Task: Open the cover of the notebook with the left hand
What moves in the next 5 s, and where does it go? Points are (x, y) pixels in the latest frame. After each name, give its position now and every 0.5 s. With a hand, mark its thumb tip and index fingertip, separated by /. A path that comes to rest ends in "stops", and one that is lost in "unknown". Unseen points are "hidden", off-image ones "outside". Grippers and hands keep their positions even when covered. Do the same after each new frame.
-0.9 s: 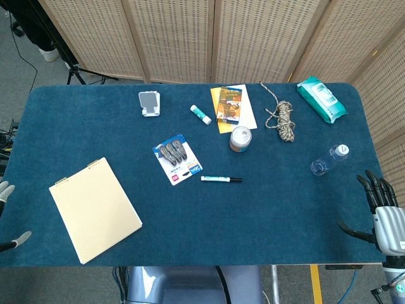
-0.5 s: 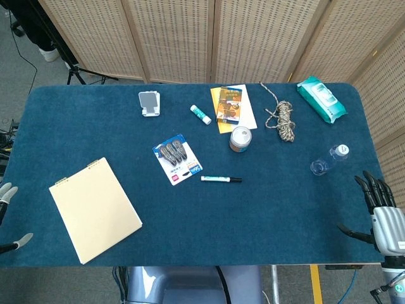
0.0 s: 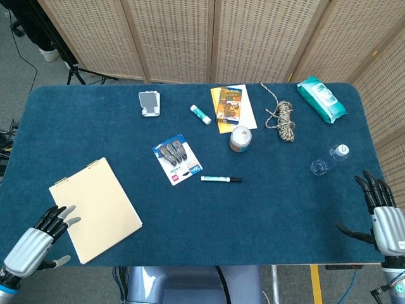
cream spiral notebook: (95, 210) (95, 210) (95, 210) (95, 210) (95, 210) (95, 209) (95, 205) (96, 204) (100, 211) (107, 228) (106, 230)
left robot hand: (70, 257)/(80, 219) (77, 262)/(91, 232) (82, 269)/(96, 244) (83, 270)/(97, 247) (84, 267)/(96, 246) (84, 264)/(91, 250) (85, 259)/(88, 252) (86, 256)/(89, 252) (97, 261)/(100, 258) (106, 272)/(109, 269) (98, 260)/(101, 255)

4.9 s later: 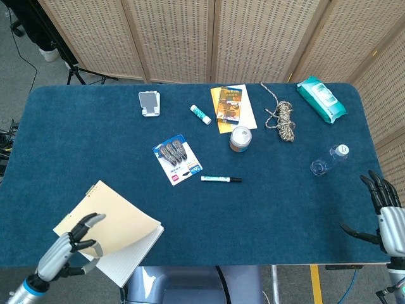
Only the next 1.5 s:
cream spiral notebook: (109, 232) (93, 221) (79, 211) (74, 207)

